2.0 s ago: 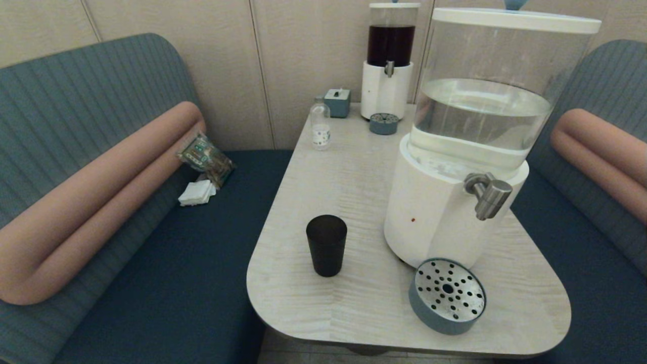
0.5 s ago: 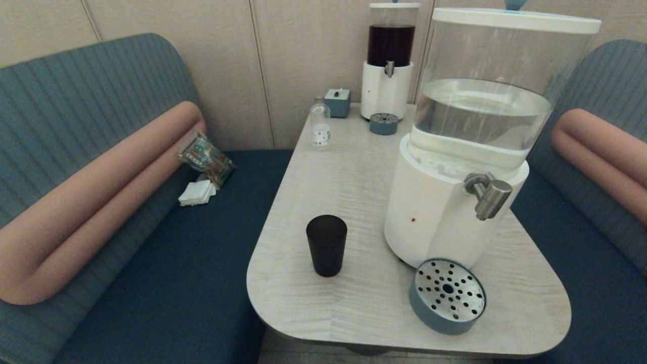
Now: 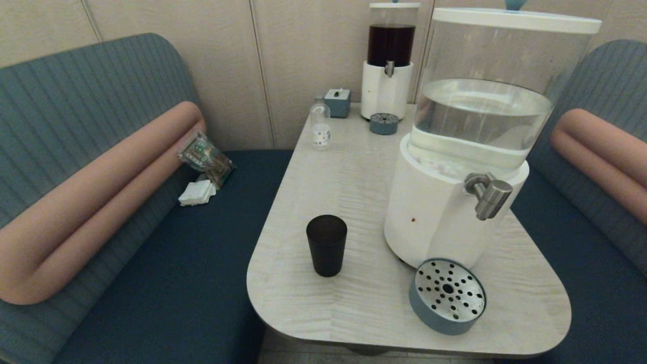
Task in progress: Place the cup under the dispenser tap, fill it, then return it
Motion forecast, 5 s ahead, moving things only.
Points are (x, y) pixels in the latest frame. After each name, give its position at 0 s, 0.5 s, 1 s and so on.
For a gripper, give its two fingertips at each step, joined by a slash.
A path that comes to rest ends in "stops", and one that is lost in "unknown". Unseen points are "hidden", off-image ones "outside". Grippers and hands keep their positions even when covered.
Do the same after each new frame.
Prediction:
robot's left gripper: outside (71, 261)/(71, 262) (192, 252)/(192, 253) (222, 256)/(222, 257) (228, 254)/(235, 275) (248, 243)/(256, 276) (271, 234)/(280, 266) (281, 232)/(290, 264) (287, 230)/(297, 262) (297, 226)/(307, 259) (303, 226)/(313, 258)

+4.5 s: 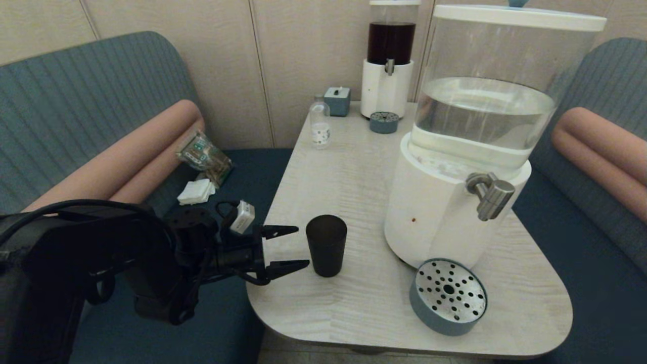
black cup: (327, 245) (329, 241) (332, 238) (334, 235) (334, 232) (333, 229) (333, 227) (333, 231) (353, 242) (383, 258) (416, 264)
robot's left gripper: (297, 227)/(307, 259) (302, 227)/(313, 259) (314, 221)/(326, 253) (316, 219)/(332, 248) (322, 220)/(339, 249) (326, 214)/(343, 244) (330, 218)/(342, 239) (333, 222)/(342, 240) (324, 223)/(333, 243) (368, 245)/(382, 277) (410, 248)/(429, 281)

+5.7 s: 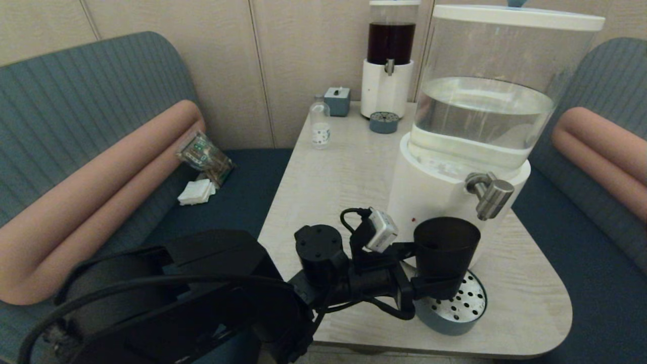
black cup: (444, 257) (448, 260) (451, 264) (455, 267) (457, 268) stops
robot's left gripper: (434, 244)/(453, 271) (441, 256)/(460, 282) (442, 253)/(461, 278) (441, 255)/(460, 279) (438, 256)/(463, 290) (435, 255)/(465, 296) (425, 267)/(457, 314) (402, 294)/(435, 352) (407, 295)/(428, 329) (425, 307)/(426, 309) (435, 303)/(436, 304)

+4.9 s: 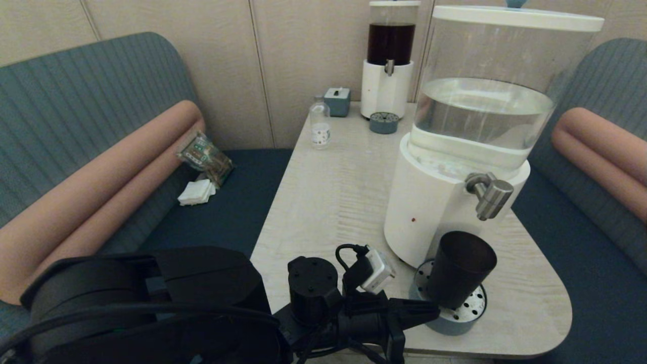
robot's left gripper: (434, 303)/(435, 304) (437, 303)/(437, 304) (441, 297)/(441, 298) (442, 292)/(443, 293) (441, 289)/(442, 290) (432, 306)/(432, 307) (377, 240)/(378, 241) (269, 131)/(270, 130) (74, 72)/(75, 72) outside outside

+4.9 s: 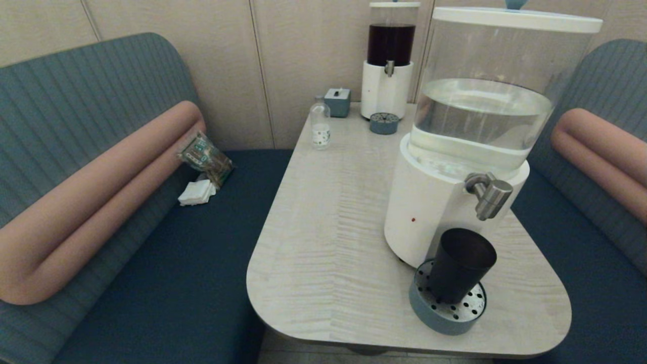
robot's right gripper: outside outside outside outside outside outside outside outside outside (559, 145)/(560, 145) (517, 167)/(518, 167)

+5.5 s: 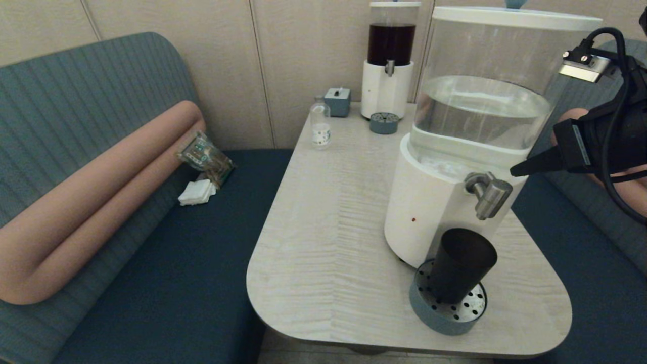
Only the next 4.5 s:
robot's right gripper: (518, 171)/(519, 171) (527, 177)/(528, 177) (528, 186)/(528, 186) (521, 180)/(522, 180) (507, 179)/(508, 179) (495, 182)/(496, 181) (486, 180)/(487, 180) (478, 175)/(479, 175) (474, 172)/(475, 172) (493, 144)/(494, 143)

